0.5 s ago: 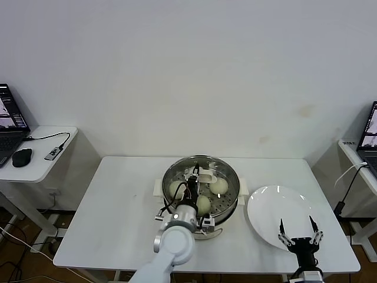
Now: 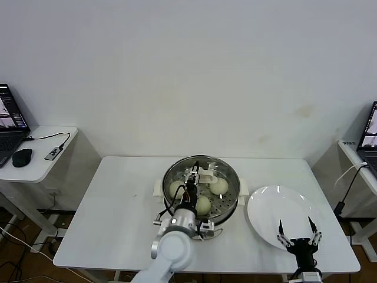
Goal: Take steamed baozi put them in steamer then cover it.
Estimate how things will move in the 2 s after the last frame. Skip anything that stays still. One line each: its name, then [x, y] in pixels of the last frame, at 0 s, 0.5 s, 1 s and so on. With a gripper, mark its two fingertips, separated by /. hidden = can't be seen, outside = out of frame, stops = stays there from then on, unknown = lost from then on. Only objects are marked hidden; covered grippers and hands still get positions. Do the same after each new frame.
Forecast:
robot's left gripper: [198, 161]/[200, 169] [179, 168]/[189, 186] [129, 194]/[156, 205] [108, 218]/[135, 221] [105, 230]/[131, 230]
robot's right gripper: [308, 217]/[281, 219] [305, 217]/[278, 220] [295, 217]/[269, 221] [284, 223]/[259, 229] [278, 227]/[253, 235]

